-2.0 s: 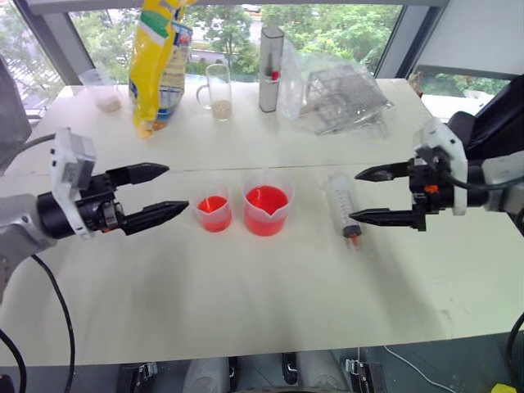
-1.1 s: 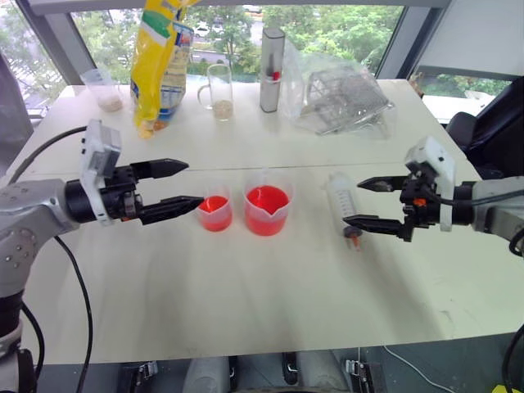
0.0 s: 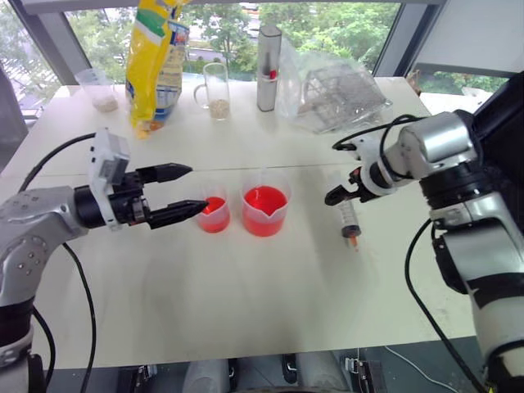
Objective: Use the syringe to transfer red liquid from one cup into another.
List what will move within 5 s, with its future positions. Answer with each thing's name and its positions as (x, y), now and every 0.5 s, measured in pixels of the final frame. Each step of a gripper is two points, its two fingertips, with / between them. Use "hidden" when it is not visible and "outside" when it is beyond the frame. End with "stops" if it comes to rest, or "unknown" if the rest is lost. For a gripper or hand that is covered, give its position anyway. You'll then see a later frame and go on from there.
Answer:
clear plastic syringe: (344, 206) (345, 203) (346, 199) (328, 102) (278, 137) (266, 161) (263, 165) (262, 166) (264, 169) (267, 163) (267, 162)
left gripper: (210, 203)/(193, 169) (210, 198)/(193, 164) (210, 192)/(192, 158) (207, 160)/(193, 126) (221, 148)/(209, 112) (243, 149)/(233, 113) (262, 147)/(251, 113) (262, 137)/(260, 130) (265, 137)/(264, 131) (268, 129)/(265, 123) (268, 127)/(266, 121)
right gripper: (325, 202)/(354, 193) (328, 203)/(350, 195) (333, 201)/(348, 193) (309, 108)/(330, 102) (260, 145)/(282, 137) (250, 169)/(272, 159) (246, 175)/(269, 164) (246, 176)/(269, 165) (248, 179)/(270, 167) stops

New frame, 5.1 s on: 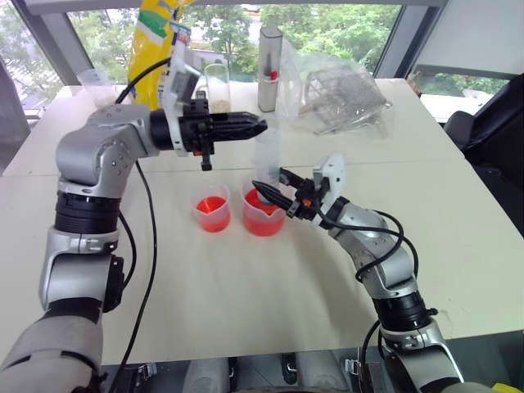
clear plastic syringe: (267, 161) (266, 160) (263, 158) (243, 151) (210, 153) (197, 154) (196, 156) (196, 159) (194, 159) (195, 158) (209, 129)
left gripper: (268, 127)/(266, 121) (250, 129)/(244, 115) (220, 135)/(209, 107) (193, 128)/(181, 97) (178, 110)/(163, 78) (185, 107)/(172, 82) (196, 111)/(192, 100) (196, 119)/(194, 112) (194, 119)/(192, 113) (196, 119)/(194, 112) (192, 127)/(183, 112)
right gripper: (251, 181)/(273, 169) (250, 178)/(272, 165) (248, 174)/(270, 161) (228, 170)/(249, 156) (197, 171)/(217, 156) (184, 172)/(204, 157) (183, 175)/(203, 159) (182, 177)/(201, 160) (177, 170)/(197, 153) (178, 169)/(198, 152) (193, 138)/(214, 126)

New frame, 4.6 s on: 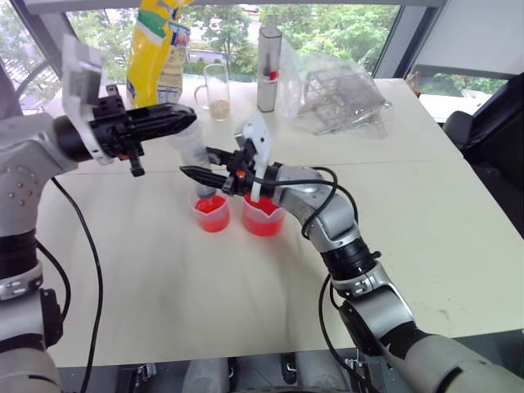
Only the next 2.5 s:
clear plastic syringe: (195, 156) (213, 123) (231, 89) (329, 142) (351, 201) (349, 209)
left gripper: (197, 117)/(195, 111) (191, 129)/(180, 112) (184, 141)/(165, 114) (200, 167)/(182, 138) (209, 186)/(191, 156) (205, 192)/(187, 161)
right gripper: (179, 168)/(199, 151) (196, 131)/(218, 120) (213, 94)/(237, 89) (313, 145)/(333, 138) (334, 200)/(354, 193) (336, 184)/(358, 169)

